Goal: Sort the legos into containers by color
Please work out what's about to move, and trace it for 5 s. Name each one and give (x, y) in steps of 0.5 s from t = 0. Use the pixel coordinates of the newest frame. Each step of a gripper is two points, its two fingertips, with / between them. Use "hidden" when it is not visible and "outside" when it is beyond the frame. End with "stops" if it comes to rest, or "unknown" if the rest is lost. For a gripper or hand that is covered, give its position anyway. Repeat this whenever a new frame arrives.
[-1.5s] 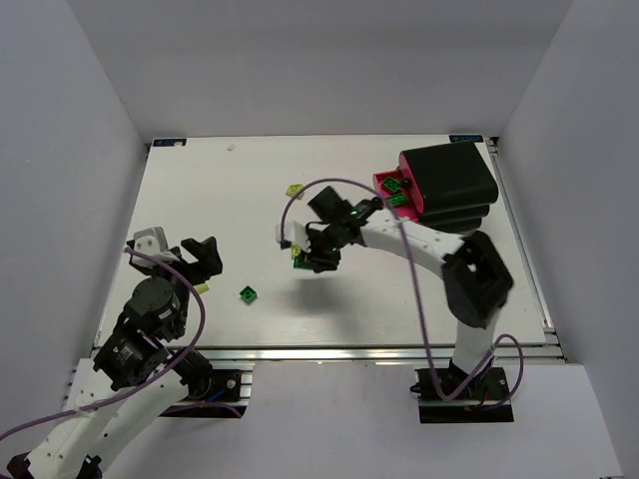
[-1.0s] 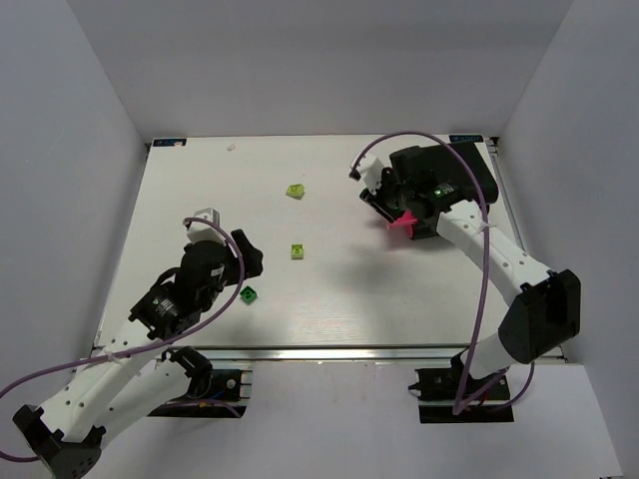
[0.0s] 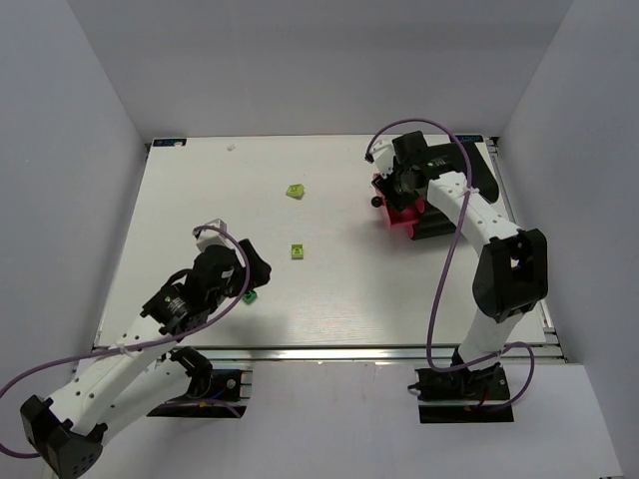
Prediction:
square dark green brick: (248, 294) (248, 294) (248, 294) (250, 295) hidden (392, 187) (397, 203) (400, 209) hidden hidden hidden
robot's left gripper: (240, 277)/(268, 267) (246, 284)/(268, 274) (237, 298)/(263, 284) (239, 299)/(253, 290) (288, 254)/(298, 249) (380, 186)/(389, 183) (391, 196)/(407, 191) (392, 179)/(393, 179) (266, 217)/(291, 221) (238, 235)/(271, 239) (235, 234)/(268, 238)
robot's right gripper: (395, 205)/(406, 194) (397, 198)/(397, 198) (372, 256)/(384, 235) (378, 255)/(390, 232) (399, 229)/(399, 229) (429, 208)/(429, 208) (428, 211)/(428, 211) (414, 220)/(417, 218) (371, 220)/(371, 220) (371, 203)/(373, 200) (384, 195)/(386, 192)

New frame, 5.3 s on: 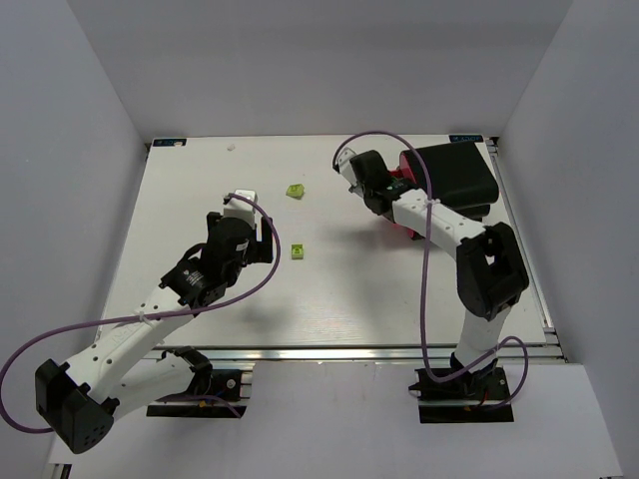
pink drawer with black knob: (397, 199) (399, 199) (400, 199) (406, 196) (410, 195) (415, 194) stops
robot's right gripper: (383, 190)/(385, 187) (358, 203)/(358, 203) (376, 206)/(376, 206) (388, 200)/(388, 200) (399, 203)/(399, 203) (408, 205)/(408, 205) (392, 226)/(397, 214) (391, 234)/(388, 210) (391, 217)/(385, 194) (403, 214)/(398, 193) (402, 210)/(400, 198)

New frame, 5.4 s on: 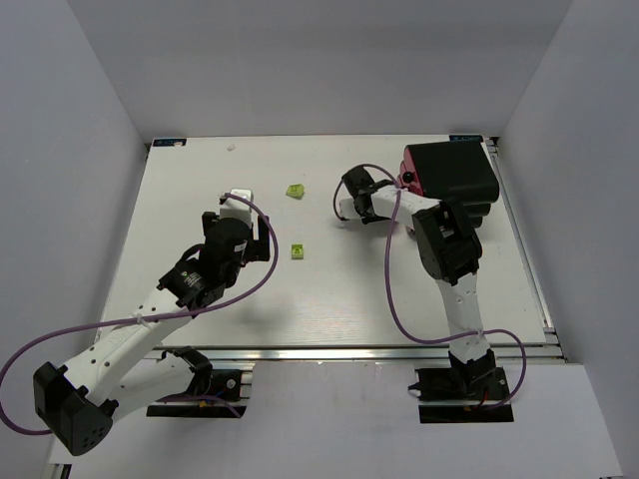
pink drawer with black knob: (415, 206) (401, 208) (395, 209) stops
robot's left gripper: (229, 232)/(263, 235) (229, 232)/(263, 235) (229, 232)/(263, 235) (226, 232)/(261, 234) (205, 226)/(221, 224) (202, 229)/(230, 225) (201, 229)/(230, 225) (201, 229)/(229, 225) (201, 229)/(229, 225) (205, 228)/(225, 226) (223, 232)/(226, 232)
robot's right gripper: (400, 209)/(398, 200) (383, 212)/(381, 203) (374, 224)/(369, 198) (345, 210)/(352, 181) (303, 257)/(308, 235) (290, 268)/(296, 245) (294, 261)/(299, 241) (289, 255)/(294, 232) (297, 266)/(301, 241) (299, 257)/(300, 247) (335, 226)/(340, 217)

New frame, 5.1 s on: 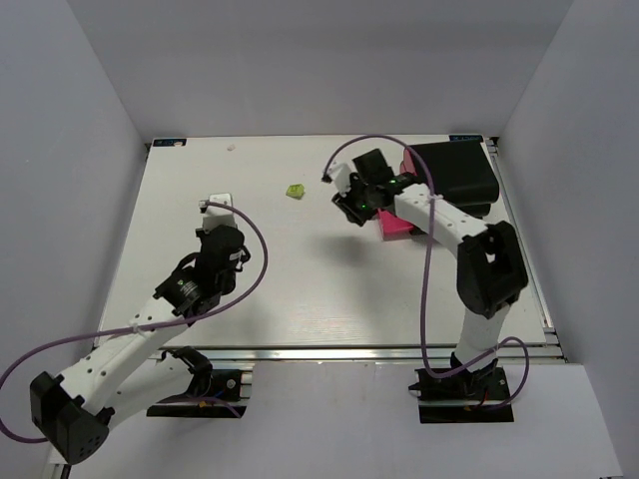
long lime brick: hidden hidden hidden (200, 283) (200, 283) (201, 282) (235, 262) (314, 217) (392, 191) (388, 207) (385, 206)
robot's left gripper: (225, 234)/(228, 234) (223, 240)/(231, 239) (216, 246)/(232, 243) (203, 256)/(223, 249) (185, 279)/(209, 264) (192, 289)/(212, 279) (203, 279)/(214, 274) (309, 221)/(318, 219) (385, 195)/(394, 195) (382, 197)/(396, 195) (344, 185)/(357, 181)
robot's right gripper: (348, 220)/(354, 211) (373, 197)/(381, 189) (376, 192)/(387, 179) (374, 199)/(377, 196) (356, 232)/(369, 212) (364, 224)/(379, 203) (371, 220)/(388, 200) (394, 199)/(394, 199) (417, 185)/(417, 185) (421, 186)/(421, 186) (414, 194)/(418, 191)

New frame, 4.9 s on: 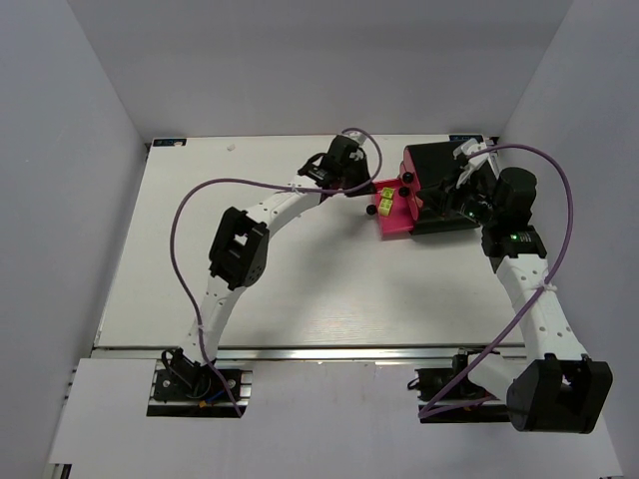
sloped lime brick: hidden (296, 191) (296, 191) (298, 190) (333, 201) (378, 194) (395, 210) (387, 218) (386, 219) hidden hidden
robot's left gripper: (374, 190)/(374, 190) (287, 190)/(310, 182) (288, 198)/(309, 187) (293, 193)/(302, 187) (327, 201)/(337, 197) (378, 197)/(387, 195) (389, 204)/(400, 202) (391, 197)/(392, 197) (256, 204)/(283, 205) (229, 226)/(263, 230) (228, 225)/(262, 229)
robot's right gripper: (417, 190)/(420, 188) (413, 197)/(417, 194) (413, 197)/(417, 194) (413, 197)/(417, 194) (413, 197)/(417, 194) (414, 197)/(417, 194) (414, 197)/(417, 194) (412, 199)/(412, 199) (363, 213)/(363, 213) (375, 224)/(375, 223) (387, 218)/(387, 218)

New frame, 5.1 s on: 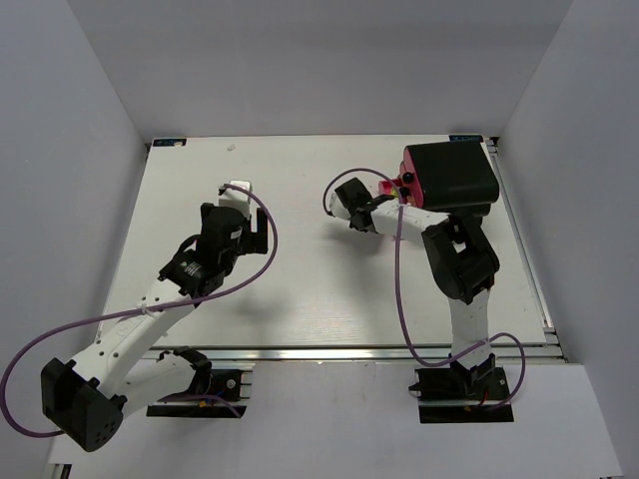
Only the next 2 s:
pink drawer with black knob: (399, 208) (408, 207) (412, 206) (415, 206) (417, 206)
robot's right gripper: (389, 216)/(389, 216) (400, 212)/(400, 212) (407, 217)/(407, 217) (358, 230)/(376, 204) (378, 237)/(406, 219)

